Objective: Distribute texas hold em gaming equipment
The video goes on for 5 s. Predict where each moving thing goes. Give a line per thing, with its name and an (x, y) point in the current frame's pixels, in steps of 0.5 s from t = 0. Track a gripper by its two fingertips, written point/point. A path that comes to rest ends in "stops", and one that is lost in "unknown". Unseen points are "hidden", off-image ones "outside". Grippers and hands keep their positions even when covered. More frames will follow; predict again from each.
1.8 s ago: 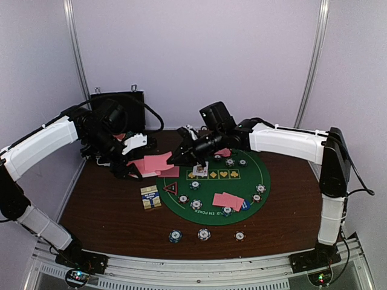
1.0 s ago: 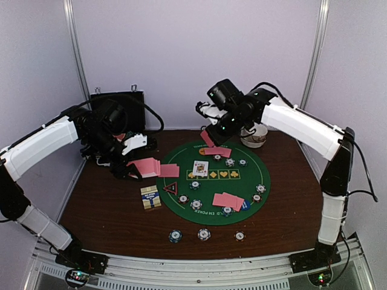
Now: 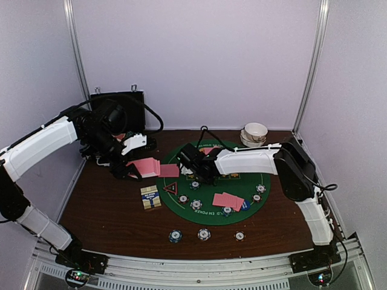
red-backed playing card: (144, 167) (144, 167) (144, 167) (144, 167) (144, 167) (144, 167) (145, 166) (150, 165) (158, 161) (191, 151) (211, 146)
robot's right gripper: (207, 173)/(209, 161) (203, 156)/(213, 134) (185, 134)/(206, 138) (160, 153)/(177, 167) (145, 161)/(161, 177) (138, 167)/(151, 181) (148, 164)/(158, 175) (158, 163)/(163, 169) (162, 161)/(162, 162) (188, 144)/(188, 144) (216, 154)/(216, 154)

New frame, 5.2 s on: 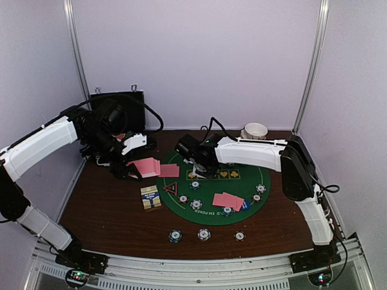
red-backed playing card: (144, 167) (144, 167) (144, 167) (144, 167) (145, 166) (145, 166) (145, 165) (148, 165) (149, 165) (148, 163) (156, 160)
robot's right gripper: (214, 163)/(214, 163) (212, 172)/(215, 162) (204, 157)/(220, 137) (182, 145)/(202, 153) (159, 157)/(175, 170) (144, 162)/(159, 176) (142, 165)/(156, 178) (153, 163)/(163, 174) (158, 158)/(162, 164) (154, 158)/(157, 162) (161, 162)/(161, 162)

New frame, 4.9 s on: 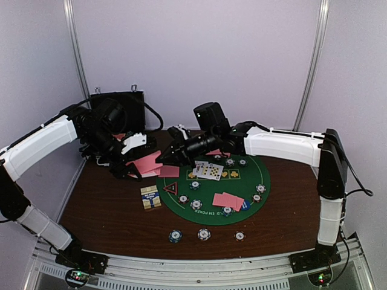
red-backed playing card: (148, 163) (180, 153) (208, 150) (227, 162) (227, 170) (230, 172) stops
robot's right gripper: (157, 162)/(157, 162) (193, 148)/(193, 148) (218, 151)/(218, 151) (233, 163)/(233, 163) (234, 169)/(234, 169) (235, 171)/(241, 175) (222, 151)/(235, 159) (163, 160)/(176, 171) (145, 161)/(157, 174) (143, 167)/(153, 178) (153, 165)/(161, 174)

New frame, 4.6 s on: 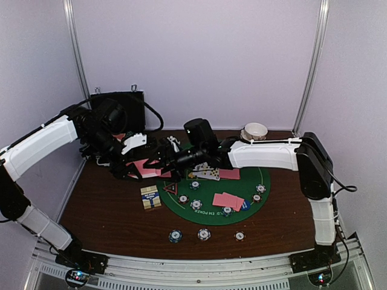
red-backed card deck: (144, 168) (144, 169) (144, 169) (144, 169) (144, 169) (144, 171) (143, 174) (136, 186) (129, 199) (126, 206) (126, 208)
red-backed playing card: (145, 167) (146, 167) (147, 167) (148, 166) (156, 163) (182, 160) (222, 166) (225, 172) (226, 179) stops
robot's left gripper: (142, 165)/(141, 180) (141, 166)/(141, 180) (141, 166)/(141, 181) (141, 166)/(141, 181) (142, 165)/(142, 179) (142, 166)/(142, 180) (140, 171)/(140, 185) (125, 182)/(127, 194) (121, 198)/(123, 210) (124, 197)/(126, 214) (120, 170)/(127, 187)
robot's right gripper: (145, 166)/(155, 177) (155, 166)/(162, 174) (157, 163)/(161, 168) (157, 166)/(158, 167) (166, 164)/(166, 164) (196, 155)/(196, 155) (230, 167)/(230, 167) (236, 183)/(239, 185) (230, 169)/(244, 175) (233, 159)/(251, 167) (263, 144)/(284, 150)

